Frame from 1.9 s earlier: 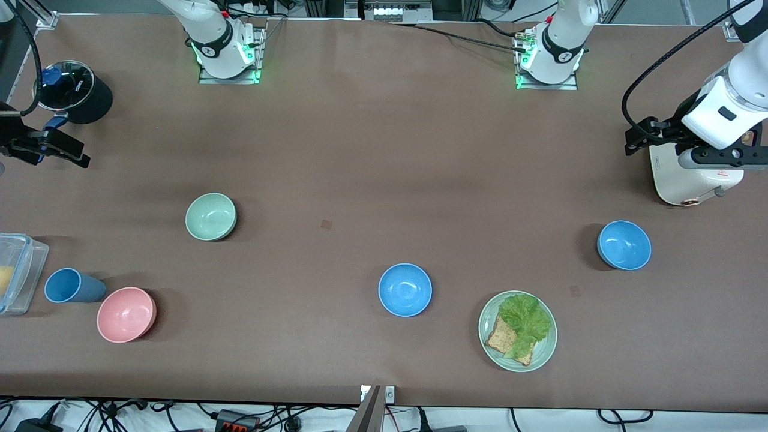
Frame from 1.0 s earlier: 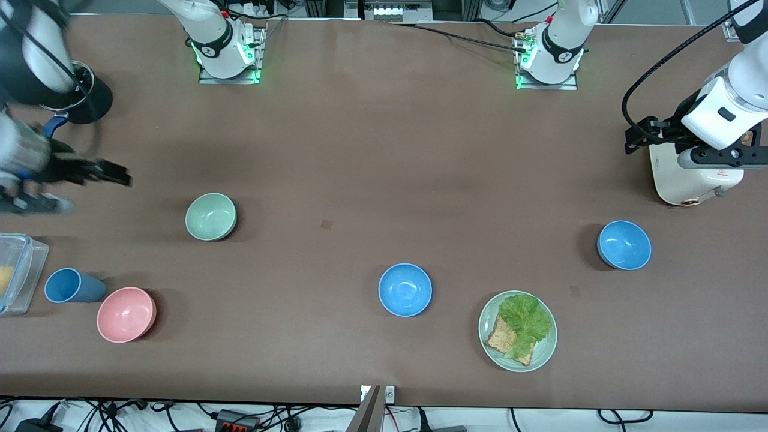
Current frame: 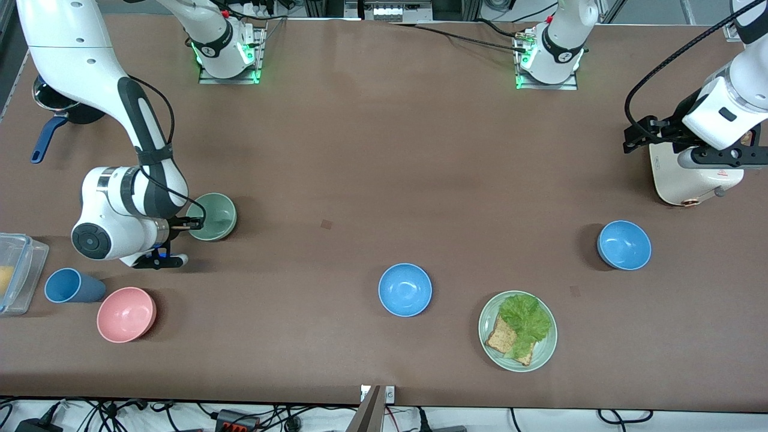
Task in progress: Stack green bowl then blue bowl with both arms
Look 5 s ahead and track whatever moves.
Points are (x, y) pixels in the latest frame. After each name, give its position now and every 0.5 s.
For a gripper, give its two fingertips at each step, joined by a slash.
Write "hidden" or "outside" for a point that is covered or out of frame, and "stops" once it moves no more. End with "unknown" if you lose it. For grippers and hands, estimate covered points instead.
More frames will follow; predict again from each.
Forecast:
green bowl: (211, 217) (255, 214) (299, 210) (362, 195) (382, 190) (387, 186) stops
robot's left gripper: (626, 149)/(672, 149) (630, 149)/(675, 149) (633, 149)/(678, 148) (633, 148)/(678, 147) (632, 151)/(675, 150) (650, 182)/(688, 176) (653, 225)/(687, 222) (639, 244)/(671, 246) (636, 241)/(665, 244) (637, 241)/(653, 242) (638, 242)/(642, 242)
robot's right gripper: (181, 221)/(199, 221) (194, 223)/(195, 223) (274, 215)/(275, 214) (339, 197)/(341, 196) (358, 192)/(359, 192) (363, 186)/(364, 186) (360, 187)/(373, 188) (301, 204)/(338, 208) (180, 211)/(218, 221) (102, 206)/(141, 216) (25, 194)/(71, 198)

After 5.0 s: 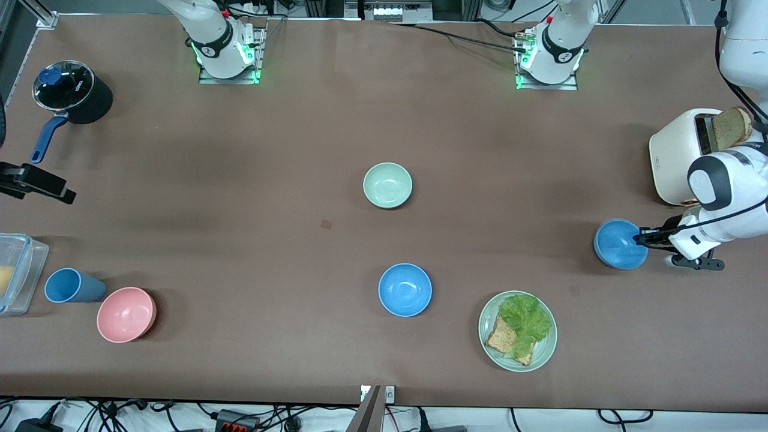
blue bowl: (620, 244) (611, 232) (601, 221) (531, 210) (453, 194) (410, 178) (399, 176) (395, 180) (386, 177) stops
robot's left gripper: (638, 242)/(643, 242) (635, 237)/(636, 237) (623, 225)/(625, 226) (558, 212)/(559, 212) (464, 185)/(466, 185) (419, 162)/(421, 162) (418, 166)/(420, 166) (414, 171)/(415, 170) (403, 165)/(405, 165) (407, 182)/(419, 175) (421, 192)/(434, 184)
robot's right gripper: (27, 194)/(72, 198) (19, 184)/(68, 188) (25, 179)/(74, 182) (40, 166)/(86, 170) (39, 157)/(86, 160) stops

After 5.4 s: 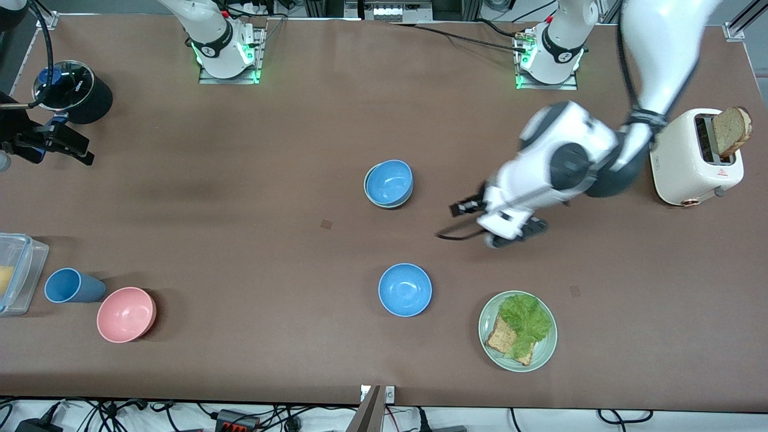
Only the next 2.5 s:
robot's left gripper: (457, 211)/(484, 202) (545, 219)/(582, 218) (628, 195)/(669, 195) (657, 152)/(703, 152) (642, 149)/(689, 151) (640, 151)/(686, 153)

